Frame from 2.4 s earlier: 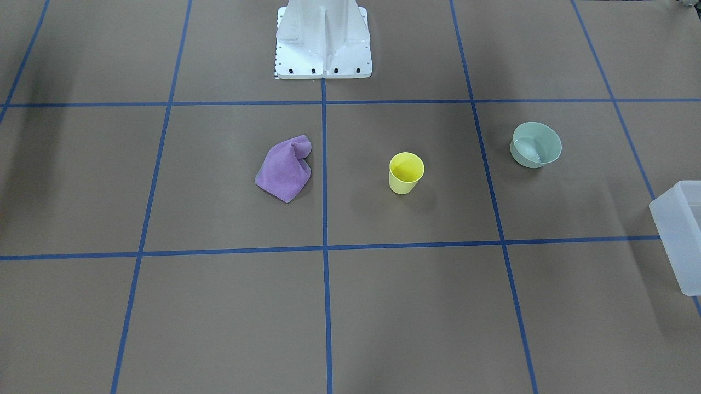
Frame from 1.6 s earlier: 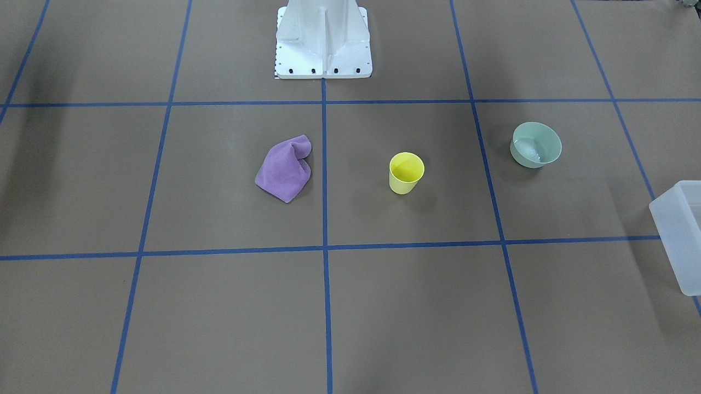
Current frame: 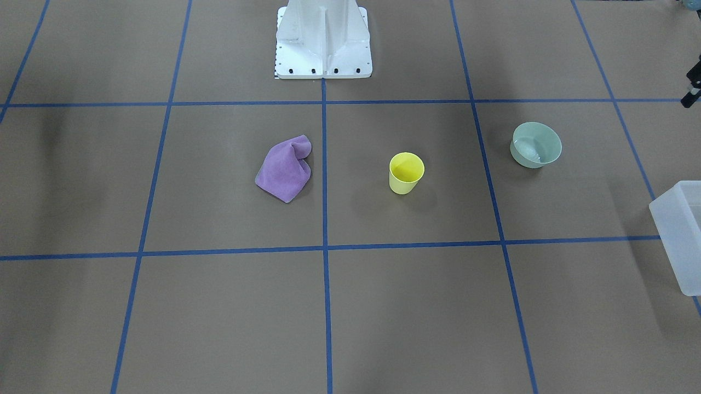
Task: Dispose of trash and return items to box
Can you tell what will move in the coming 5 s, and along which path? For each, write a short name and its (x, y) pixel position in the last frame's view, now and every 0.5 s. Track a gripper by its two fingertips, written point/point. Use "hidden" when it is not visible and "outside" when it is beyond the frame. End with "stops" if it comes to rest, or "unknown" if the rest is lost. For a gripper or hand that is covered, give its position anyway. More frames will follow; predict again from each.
pale green bowl: (536, 146) (536, 146) (535, 146) (534, 146) (534, 145) (551, 142) (569, 139) (583, 137) hidden hidden hidden
robot's left gripper: outside/(683, 107) (639, 131)/(601, 126) (603, 142)/(570, 138) (575, 146)/(551, 142) (560, 149)/(548, 147) (556, 155)/(547, 153) (551, 147)/(551, 146) (629, 143)/(628, 142) outside outside outside
robot's right gripper: outside (15, 157)/outside stops

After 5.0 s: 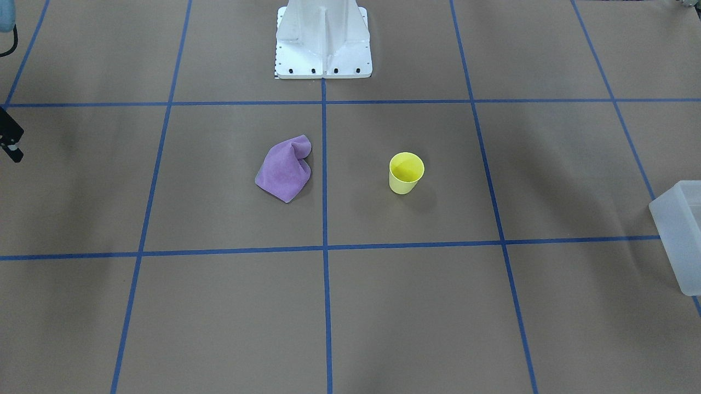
robot's left gripper: outside outside outside outside (626, 166)/(584, 165) (472, 150)/(435, 150) (430, 158)/(395, 159) (430, 159)/(395, 160) (437, 165)/(403, 167) (433, 172)/(410, 174) (419, 169)/(418, 170)

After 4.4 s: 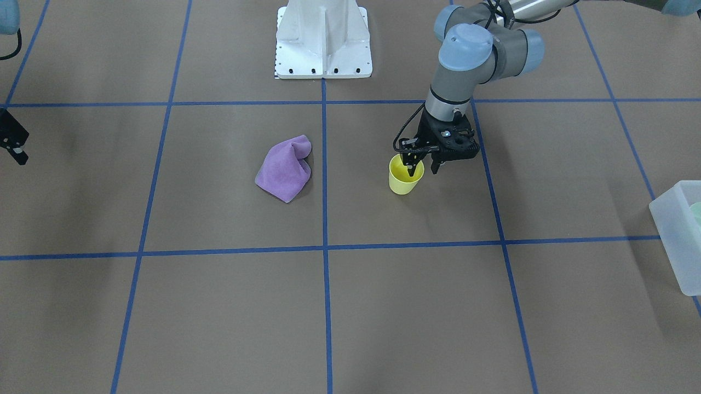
robot's left gripper: (436, 171)/(408, 174) (418, 171)/(417, 171) (463, 172)/(462, 172) (617, 187)/(615, 187) outside outside outside outside outside outside outside
robot's right gripper: (22, 163)/outside (23, 163)/outside (25, 163)/outside (26, 163)/outside (26, 164)/outside (27, 166)/outside (30, 167)/outside (31, 168)/outside (32, 168)/outside (34, 169)/outside (56, 162)/(5, 166)

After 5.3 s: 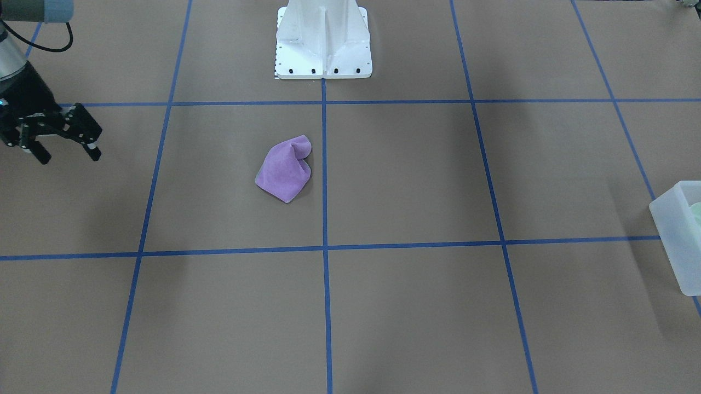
purple cloth: (285, 169) (285, 169) (285, 169) (285, 169) (270, 173) (221, 184) (172, 195) (131, 204) hidden hidden hidden
robot's right gripper: (98, 159)/(50, 162) (218, 149)/(173, 145) (298, 150)/(258, 144) (302, 154)/(275, 149) (295, 153)/(279, 150) (285, 154)/(284, 154) (230, 167)/(229, 167) (69, 183)/(67, 183) outside outside outside

